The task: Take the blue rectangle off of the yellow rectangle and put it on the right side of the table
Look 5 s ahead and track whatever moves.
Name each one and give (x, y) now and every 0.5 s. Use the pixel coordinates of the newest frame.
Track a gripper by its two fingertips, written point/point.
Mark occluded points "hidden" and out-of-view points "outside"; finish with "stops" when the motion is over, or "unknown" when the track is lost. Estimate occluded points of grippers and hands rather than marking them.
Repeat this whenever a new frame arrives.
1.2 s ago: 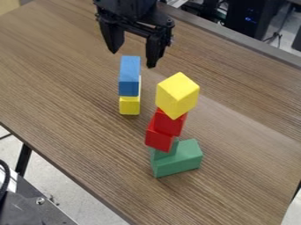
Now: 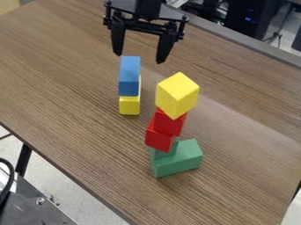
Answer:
blue rectangular block: (129, 76) (129, 76) (129, 76) (129, 76) (129, 76) (129, 76) (127, 76) (127, 64) (139, 56) (161, 62) (191, 85)
black robot gripper: (118, 55)/(159, 63) (112, 60)/(153, 64) (106, 65)/(146, 66) (111, 70)/(151, 69) (115, 76)/(154, 76) (109, 81)/(144, 83) (115, 81)/(141, 82) (114, 69)/(141, 71) (125, 61)/(152, 65) (148, 65)/(175, 71) (178, 85)/(204, 96)

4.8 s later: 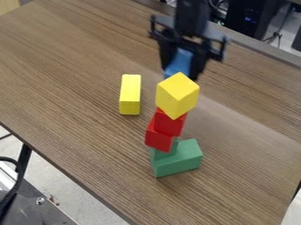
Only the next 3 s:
blue rectangular block: (178, 70) (204, 103) (209, 119) (214, 128) (216, 133) (217, 137) (218, 139)
black robot gripper: (166, 72)/(193, 80) (190, 102)/(216, 115) (195, 117)/(220, 132) (201, 125)/(225, 141) (203, 129)/(227, 146) (205, 133)/(228, 150) (206, 135)/(228, 153)

